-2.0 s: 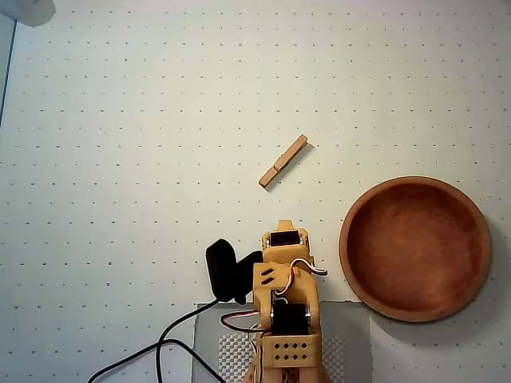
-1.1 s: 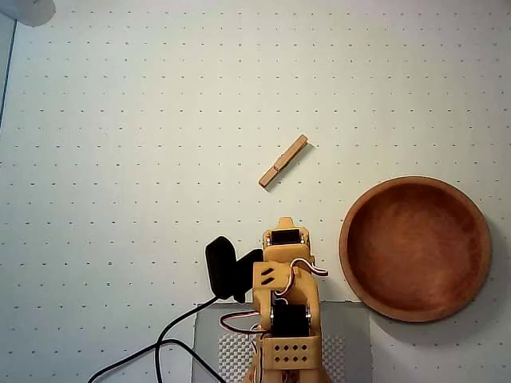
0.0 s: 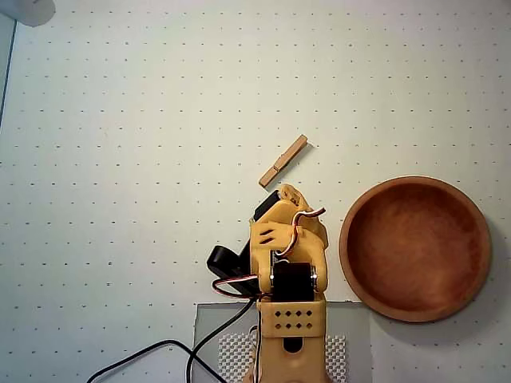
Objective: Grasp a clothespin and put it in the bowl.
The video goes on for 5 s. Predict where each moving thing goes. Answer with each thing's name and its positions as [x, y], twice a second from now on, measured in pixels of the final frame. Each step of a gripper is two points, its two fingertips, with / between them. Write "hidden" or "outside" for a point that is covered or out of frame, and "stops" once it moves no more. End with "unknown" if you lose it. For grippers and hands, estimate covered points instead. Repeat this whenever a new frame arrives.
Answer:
gripper: [292, 183]/[292, 183] [292, 174]/[292, 174] [293, 193]/[293, 193] [291, 187]/[291, 187] [269, 193]/[269, 193] [239, 182]/[235, 179] [269, 170]/[236, 144] [278, 158]/[247, 131] [284, 162]/[257, 133] [290, 159]/[264, 130] [290, 167]/[264, 140]

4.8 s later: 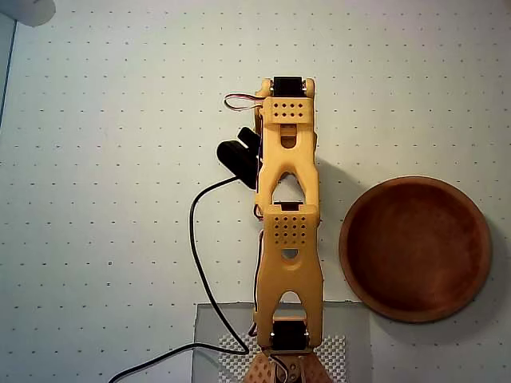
gripper: [290, 163]/[264, 135] [290, 167]/[264, 140] [291, 170]/[265, 143] [289, 170]/[284, 165] [286, 152]/[281, 146] [280, 154]/[273, 147] [381, 193]/[375, 184] [428, 228]/[423, 219] [409, 230]/[404, 222] [408, 229]/[403, 222] [428, 226]/[423, 218]

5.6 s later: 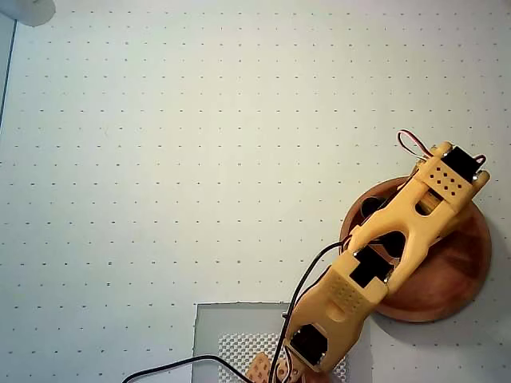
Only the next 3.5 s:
gripper: [427, 223]/[408, 190] [429, 185]/[416, 165] [358, 140]/[358, 140] [313, 84]/[313, 84] [304, 151]/[304, 151] [290, 196]/[290, 196] [287, 218]/[287, 217] [287, 218]/[287, 217]

